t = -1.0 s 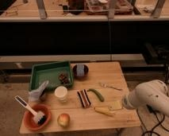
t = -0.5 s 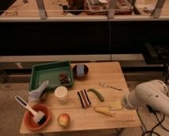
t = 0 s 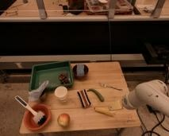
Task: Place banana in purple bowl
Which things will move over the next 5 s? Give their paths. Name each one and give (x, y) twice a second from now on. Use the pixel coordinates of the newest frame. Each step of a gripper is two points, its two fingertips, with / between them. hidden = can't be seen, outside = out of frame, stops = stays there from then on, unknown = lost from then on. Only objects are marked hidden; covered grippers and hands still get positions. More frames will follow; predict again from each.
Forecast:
robot's right gripper: (128, 106)/(110, 109) (128, 106)/(110, 109) (128, 106)/(110, 109) (128, 106)/(110, 109) (125, 104)/(108, 110) (124, 104)/(107, 110) (111, 102)/(97, 112) (110, 102)/(97, 113) (111, 103)/(101, 116) (107, 107)/(101, 120) (103, 113)/(102, 118)

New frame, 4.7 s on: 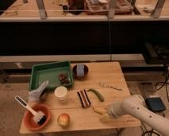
yellow banana: (103, 112) (103, 108) (104, 105) (99, 90) (87, 75) (76, 68) (78, 71) (81, 78) (84, 82) (82, 77) (82, 73)
robot's right gripper: (105, 110)/(101, 119) (103, 115)/(102, 116) (104, 110)/(103, 111) (102, 92)/(101, 93) (87, 75)/(86, 75) (76, 69)/(75, 70) (78, 72)/(75, 73) (84, 81)/(83, 82) (86, 86)/(85, 87) (83, 79)/(82, 79) (83, 76)/(79, 76)

